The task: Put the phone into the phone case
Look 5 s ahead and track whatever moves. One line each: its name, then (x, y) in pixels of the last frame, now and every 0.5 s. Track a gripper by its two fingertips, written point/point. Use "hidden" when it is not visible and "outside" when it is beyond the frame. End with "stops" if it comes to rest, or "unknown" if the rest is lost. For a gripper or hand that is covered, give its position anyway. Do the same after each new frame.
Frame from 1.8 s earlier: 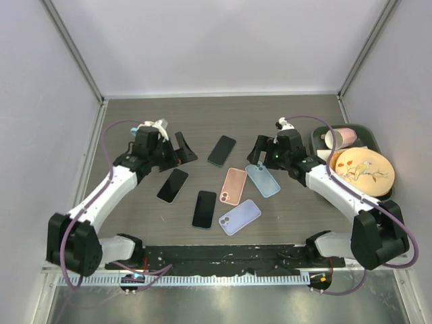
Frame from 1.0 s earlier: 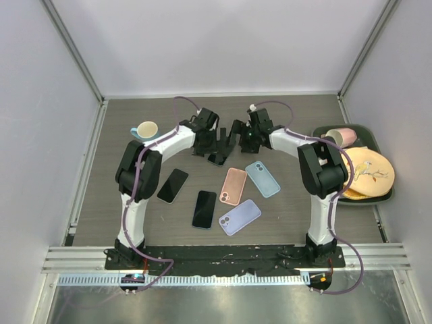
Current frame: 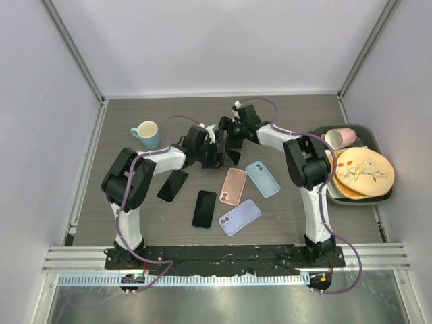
black phone with teal edge: (227, 151) (223, 155) (217, 156) (212, 158) (203, 160) (200, 162) stops
robot's left gripper: (220, 166)/(234, 164) (201, 153)/(217, 151) (202, 151)/(215, 149) (200, 157)/(211, 154) (183, 159)/(200, 155) (185, 162)/(204, 161) (185, 178)/(203, 178) (184, 183)/(202, 183) (183, 187)/(201, 187) stops
robot's right gripper: (212, 142)/(225, 146) (232, 133)/(247, 138) (232, 155)/(242, 159) (225, 149)/(234, 153) (211, 155)/(222, 159) (216, 152)/(229, 153) (236, 167)/(247, 164) (235, 174)/(245, 170) (233, 166)/(245, 161) (229, 173)/(239, 169) (232, 172)/(241, 167)

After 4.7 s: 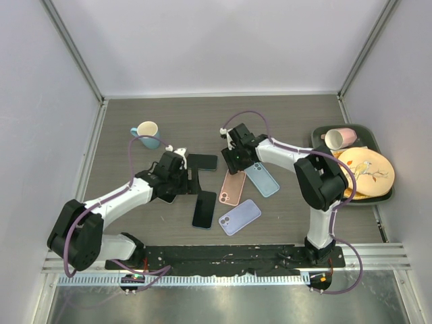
pink phone case: (233, 186) (231, 180) (228, 174) (232, 161) (236, 153) (236, 153) (236, 153) hidden (237, 153) hidden hidden
robot's left gripper: (183, 190)/(200, 190) (183, 190)/(200, 190) (182, 190)/(200, 189) (182, 189)/(199, 189) (179, 190)/(197, 189) (184, 169)/(203, 168) (184, 149)/(201, 148) (190, 154)/(201, 152) (186, 173)/(198, 170) (188, 144)/(197, 142) (190, 154)/(196, 153)
robot's right gripper: (231, 173)/(240, 168) (233, 171)/(235, 169) (239, 167)/(239, 167) (253, 143)/(254, 143) (254, 149)/(255, 150) (244, 144)/(258, 146) (210, 165)/(222, 168) (201, 161)/(212, 165) (197, 157)/(207, 160) (205, 158)/(212, 161) (209, 158)/(216, 161)

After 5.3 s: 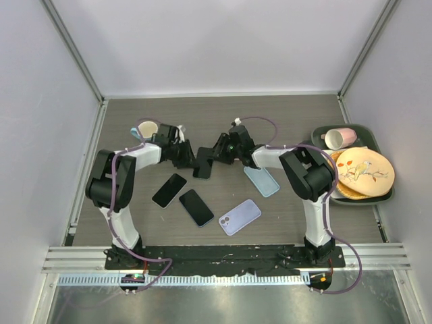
black phone with teal edge: (204, 163) (209, 169) (209, 169) (209, 169) (207, 169) (207, 169) (207, 169) (202, 163) (203, 155) (203, 154) (206, 152)
robot's left gripper: (194, 167)/(199, 165) (207, 177)/(211, 175) (193, 158)/(204, 155) (189, 161)/(198, 157) (191, 161)/(197, 158) (191, 165)/(196, 162) (200, 166)/(204, 164) (204, 173)/(205, 173) (204, 162)/(204, 162) stops
robot's right gripper: (208, 155)/(214, 158) (205, 156)/(211, 159) (217, 151)/(225, 154) (225, 176)/(233, 179) (218, 171)/(223, 174) (219, 172)/(224, 175) (219, 173)/(224, 176) (217, 172)/(224, 175) (219, 156)/(228, 157) (217, 156)/(218, 156) (213, 159)/(213, 159)

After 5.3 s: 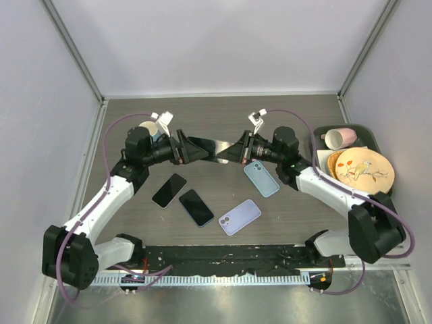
black phone with teal edge: (209, 150) (258, 141) (261, 147) (260, 148) (257, 151) (250, 156) (239, 164) (227, 171) (222, 176) (220, 177) (219, 177)
pink phone case: (238, 152) (238, 152) (238, 152) (230, 155) (216, 167) (215, 179) (217, 180) stops
robot's left gripper: (198, 153)/(207, 152) (206, 146)/(222, 145) (216, 152)/(223, 153) (217, 151)/(217, 151) (194, 169)/(194, 169) (200, 180)/(200, 180) (193, 174)/(209, 173) (187, 166)/(205, 166) (185, 170)/(203, 170) (184, 172)/(202, 172) (193, 176)/(209, 176)
robot's right gripper: (219, 154)/(220, 154) (262, 146)/(263, 147) (265, 152)/(266, 152) (264, 152)/(265, 153) (262, 157)/(263, 157) (255, 163)/(256, 164) (243, 168)/(244, 169) (231, 175)/(233, 175) (227, 179)/(228, 180) stops

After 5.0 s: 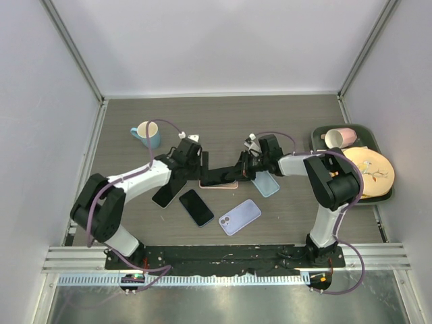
robot's left gripper: (192, 176)/(208, 176) (199, 176)/(214, 175) (201, 175)/(216, 176) (205, 176)/(218, 177) (208, 180)/(217, 181) (208, 179)/(215, 179) (208, 179)/(214, 179) (207, 179)/(215, 179) (210, 181)/(220, 182) (219, 177)/(228, 178) (223, 179)/(231, 179)
robot's right gripper: (227, 179)/(228, 180) (228, 180)/(229, 181) (225, 180)/(231, 183) (220, 178)/(235, 179) (222, 176)/(239, 176) (224, 179)/(242, 177) (231, 180)/(249, 179) (238, 182)/(247, 184) (236, 182)/(241, 184) stops

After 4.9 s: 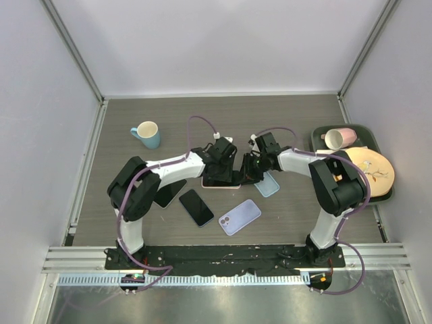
robot's left gripper: (223, 179)/(230, 180) (225, 177)/(232, 178) (223, 177)/(231, 178) (219, 179)/(227, 180) (220, 178)/(227, 179) (220, 178)/(227, 179) (216, 179)/(224, 180) (213, 179)/(223, 180) (218, 181)/(225, 182) (222, 180)/(226, 180) (226, 178)/(227, 178)
robot's right gripper: (237, 184)/(241, 185) (238, 185)/(242, 185) (238, 183)/(242, 183) (238, 181)/(248, 182) (238, 181)/(242, 182) (237, 183)/(240, 183) (236, 183)/(239, 183) (228, 194)/(234, 194) (235, 184)/(242, 185) (231, 185)/(236, 186) (233, 185)/(236, 186)

